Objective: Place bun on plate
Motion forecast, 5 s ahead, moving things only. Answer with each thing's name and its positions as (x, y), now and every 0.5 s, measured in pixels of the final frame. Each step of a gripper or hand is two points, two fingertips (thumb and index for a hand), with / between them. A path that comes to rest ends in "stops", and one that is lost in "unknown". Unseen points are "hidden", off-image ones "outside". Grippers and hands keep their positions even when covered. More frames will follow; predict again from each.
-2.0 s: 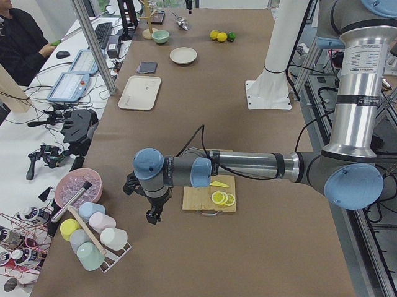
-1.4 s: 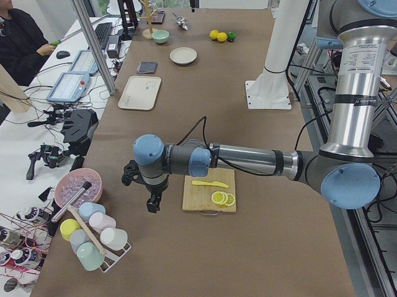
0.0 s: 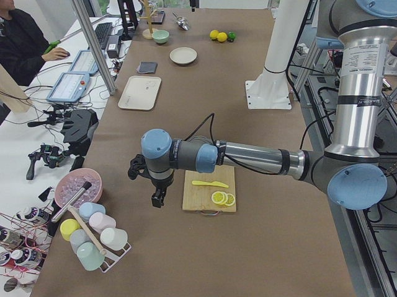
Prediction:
robot's left gripper: (161, 204)/(170, 183) (161, 203)/(169, 182) (159, 203)/(168, 183) (156, 204)/(165, 184) (153, 203)/(162, 183) (149, 204)/(157, 184) (148, 203)/(156, 183) (149, 204)/(157, 184) (150, 204)/(157, 184) (150, 203)/(157, 183) (149, 192)/(155, 172)
robot's right gripper: (193, 11)/(191, 6) (193, 12)/(191, 7) (192, 13)/(190, 8) (192, 17)/(189, 12) (187, 31)/(186, 26) (184, 43)/(183, 38) (182, 46)/(182, 42) (183, 47)/(182, 43) (184, 49)/(184, 46) (184, 49)/(184, 48) (180, 50)/(180, 50)

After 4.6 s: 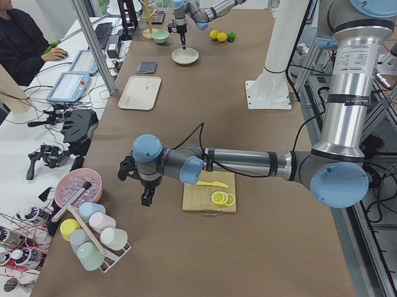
round cream plate: (185, 56) (187, 65) (188, 75) (192, 82) (196, 89) (197, 91) stops
pale bun: hidden hidden (202, 161) (202, 161) (202, 161) (202, 161) (202, 160) (201, 150) (198, 116) (197, 95) (197, 90)
robot's left gripper: (149, 202)/(157, 182) (151, 185)/(155, 165) (170, 161)/(169, 144) (187, 164)/(186, 148) (196, 165)/(195, 151) (201, 168)/(200, 155) (202, 167)/(202, 158) (201, 160)/(201, 156) (193, 120)/(193, 117) (200, 96)/(199, 94) (195, 94)/(195, 92)
robot's right gripper: (184, 49)/(184, 49) (180, 53)/(180, 53) (186, 65)/(187, 64) (195, 76)/(195, 76) (198, 81)/(198, 80) (197, 81)/(198, 80) (194, 78)/(195, 75) (190, 75)/(192, 71) (180, 63)/(183, 60) (173, 49)/(175, 47) (175, 45)/(177, 43)

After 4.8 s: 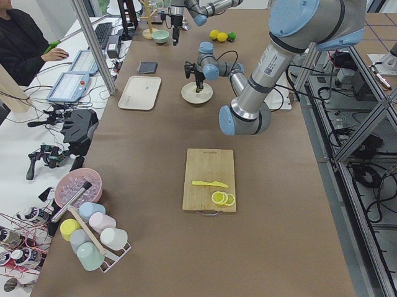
person's hand: (63, 58)/(69, 55) (63, 58)/(69, 55) (63, 58)/(68, 55) (63, 58)/(68, 55) (63, 58)/(68, 55) (63, 58)/(68, 55) (63, 58)/(68, 55) (63, 58)/(68, 55) (63, 58)/(68, 55) (61, 56)/(66, 54) (55, 48)/(58, 49)
robot's left gripper: (198, 94)/(197, 91) (193, 96)/(193, 93) (193, 91)/(192, 81) (180, 100)/(182, 89) (166, 142)/(172, 127) (153, 190)/(163, 171) (151, 211)/(162, 190) (157, 223)/(166, 200) (163, 230)/(171, 206) (169, 225)/(177, 201) (181, 223)/(188, 199)
robot's right gripper: (174, 46)/(176, 44) (176, 45)/(177, 43) (178, 44)/(180, 42) (179, 42)/(180, 40) (181, 31)/(182, 29) (184, 16)/(183, 12) (189, 3)/outside (190, 3)/outside (191, 6)/(188, 1) stops

